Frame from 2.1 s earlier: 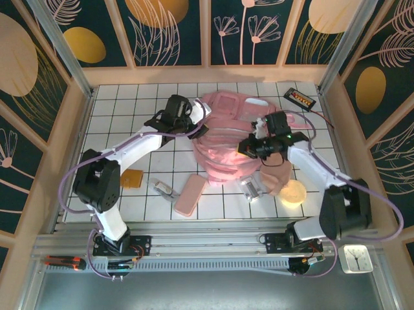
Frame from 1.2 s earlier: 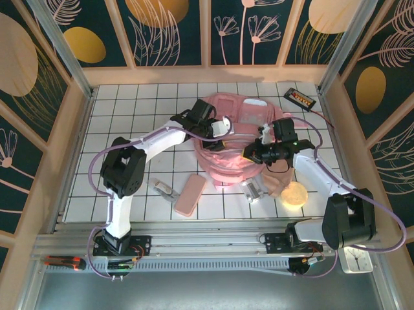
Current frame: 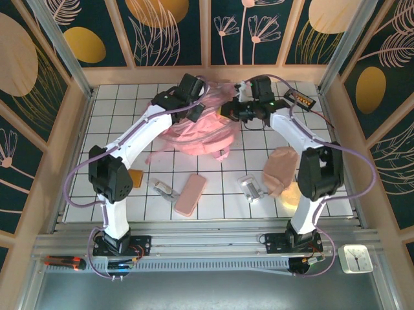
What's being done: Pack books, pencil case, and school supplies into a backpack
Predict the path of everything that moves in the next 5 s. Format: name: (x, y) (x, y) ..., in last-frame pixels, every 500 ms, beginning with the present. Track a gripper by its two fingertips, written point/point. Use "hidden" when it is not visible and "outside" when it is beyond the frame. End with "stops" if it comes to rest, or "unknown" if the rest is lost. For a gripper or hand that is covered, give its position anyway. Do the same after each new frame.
pink backpack: (196, 119) (191, 121) (198, 120) (197, 121) (197, 121) (200, 121) (205, 121) (205, 121) stops
robot's left gripper: (192, 105)/(192, 105) (195, 116)/(195, 116) (199, 119)/(199, 119) (198, 121)/(198, 121) (194, 121)/(195, 121) (204, 116)/(204, 116) (209, 114)/(209, 114) (211, 113)/(211, 113) (211, 114)/(212, 114) (212, 112)/(212, 112) (215, 110)/(215, 110)
robot's right gripper: (218, 112)/(218, 112) (209, 126)/(209, 127) (206, 131)/(206, 131) (200, 135)/(200, 135) (185, 134)/(185, 134) (188, 142)/(193, 146) (212, 130)/(216, 133) (212, 136)/(217, 139) (210, 130)/(215, 132) (215, 133)/(216, 133) (207, 140)/(207, 140)

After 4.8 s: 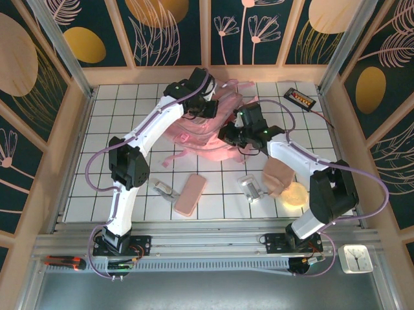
pink backpack: (206, 121) (210, 119) (212, 118) (213, 119) (215, 118) (223, 118) (226, 118) (226, 118) (222, 121) (217, 124) (213, 127)
robot's left gripper: (213, 111)/(214, 112) (215, 106)/(215, 106) (219, 106)/(220, 106) (220, 106)/(220, 106) (219, 100)/(219, 100) (230, 101)/(230, 101) (230, 100)/(230, 100) (229, 100)/(229, 100) (225, 103)/(225, 103) (217, 108)/(217, 108) (208, 112)/(208, 113)
robot's right gripper: (217, 135)/(217, 135) (186, 144)/(186, 144) (207, 131)/(214, 135) (224, 123)/(228, 127) (216, 126)/(223, 130) (220, 131)/(229, 136) (229, 123)/(236, 127) (226, 124)/(234, 127) (226, 127)/(235, 131) (283, 155)/(296, 169) (278, 160)/(288, 169)

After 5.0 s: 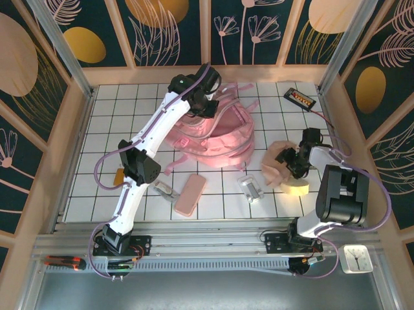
pink backpack: (213, 127) (213, 127) (213, 126) (211, 125) (215, 123) (223, 121) (222, 122) (221, 123) (214, 126) (192, 133) (194, 131)
beige fabric pouch: (279, 163) (282, 138) (246, 106) (224, 106) (228, 108) (236, 107) (234, 107) (233, 107) (227, 111) (206, 121) (206, 122)
robot's left gripper: (208, 112)/(208, 113) (208, 110)/(209, 110) (211, 109)/(211, 109) (211, 105)/(211, 105) (211, 103)/(211, 103) (218, 103)/(218, 103) (218, 105)/(218, 105) (216, 106)/(217, 106) (205, 111)/(205, 111) (192, 120)/(192, 120) (197, 124)/(197, 124)
robot's right gripper: (278, 160)/(289, 169) (287, 137)/(287, 137) (252, 105)/(253, 105) (203, 104)/(206, 110) (228, 100)/(233, 110) (239, 103)/(246, 109) (240, 95)/(246, 98) (232, 97)/(240, 102) (225, 169)/(246, 176) (184, 181)/(207, 179) (180, 190)/(203, 187)

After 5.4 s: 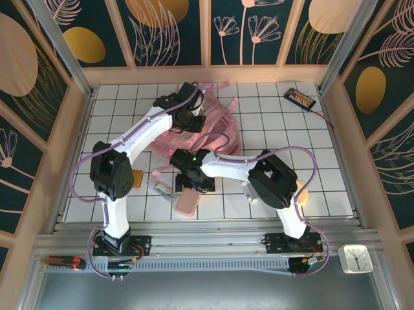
pink backpack: (196, 129) (196, 129) (197, 129) (199, 129) (202, 128) (204, 127) (204, 127) (204, 127) (201, 114) (200, 122) (199, 129)
beige fabric pouch: (206, 122) (206, 122) hidden hidden hidden hidden hidden hidden (204, 96) (204, 104) (203, 112)
pink rectangular pencil case: (190, 195) (204, 194) (229, 157) (232, 126) (224, 121) (221, 127) (220, 127) (220, 127) (203, 114) (201, 121) (199, 129)
robot's left gripper: (198, 126)/(198, 126) (199, 126)/(199, 126) (200, 118)/(200, 118) (203, 118)/(203, 118) (206, 115)/(207, 115) (206, 119)/(206, 119) (206, 122)/(206, 122) (205, 121)/(206, 121) (180, 110)/(180, 110) (179, 114)/(179, 114) (180, 117)/(180, 117)
robot's right gripper: (181, 189)/(203, 188) (195, 186)/(211, 187) (223, 143)/(237, 152) (244, 109)/(253, 121) (215, 105)/(226, 116) (216, 114)/(231, 129) (233, 101)/(250, 113) (239, 113)/(240, 113) (231, 89)/(231, 89) (246, 113)/(247, 114) (239, 87)/(240, 88)

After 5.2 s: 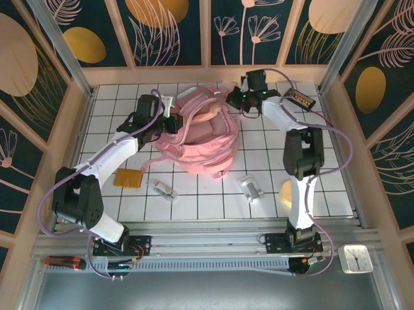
pink backpack: (199, 132) (197, 129) (195, 126) (190, 126) (187, 125) (187, 125) (190, 125) (193, 123) (199, 124) stops
robot's left gripper: (182, 118)/(182, 118) (186, 119)/(186, 119) (188, 115)/(196, 115) (151, 129)/(168, 120) (152, 143)/(155, 133) (155, 134)/(158, 126) (160, 126)/(160, 126) (167, 123)/(167, 123) (173, 120)/(173, 120) stops
robot's right gripper: (226, 99)/(226, 99) (203, 107)/(203, 107) (218, 104)/(234, 113) (208, 124)/(228, 130) (200, 126)/(220, 131) (197, 131)/(216, 136) (198, 127)/(217, 132) (209, 123)/(227, 133) (196, 138)/(215, 141) (197, 149)/(214, 152) (196, 150)/(210, 152)

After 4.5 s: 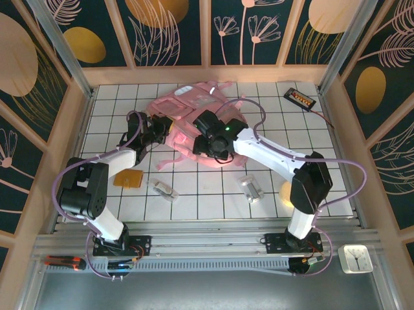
robot's left gripper: (173, 120)/(173, 120) (174, 122)/(174, 122) (174, 123)/(174, 123) (177, 124)/(177, 124) (177, 124)/(177, 124) (175, 124)/(175, 124) (171, 121)/(171, 121) (153, 117)/(160, 101) (165, 133)/(166, 123) (168, 133)/(169, 125) (170, 128)/(170, 128)
robot's right gripper: (197, 149)/(214, 152) (196, 150)/(210, 152) (199, 148)/(208, 150) (202, 149)/(209, 151) (209, 152)/(209, 152) (221, 150)/(221, 150) (223, 142)/(223, 142) (176, 139)/(176, 139) (175, 137)/(175, 137) (174, 137)/(174, 137) (178, 138)/(178, 138)

